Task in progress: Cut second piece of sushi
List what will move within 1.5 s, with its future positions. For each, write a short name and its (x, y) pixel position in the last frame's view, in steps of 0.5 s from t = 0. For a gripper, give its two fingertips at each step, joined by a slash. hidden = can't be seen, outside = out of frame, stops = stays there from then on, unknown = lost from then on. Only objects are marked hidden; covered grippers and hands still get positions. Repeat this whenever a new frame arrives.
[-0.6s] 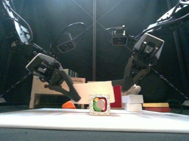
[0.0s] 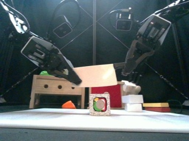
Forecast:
wooden toy cleaver: (97, 74) (97, 82) (97, 88) (97, 96)
left gripper: (80, 83)/(79, 82) (79, 90)/(78, 88) (79, 96)/(78, 94) (79, 105)/(78, 102)
right gripper: (125, 75)/(125, 73) (127, 85)/(126, 82) (128, 90)/(127, 88) (129, 98)/(128, 96)

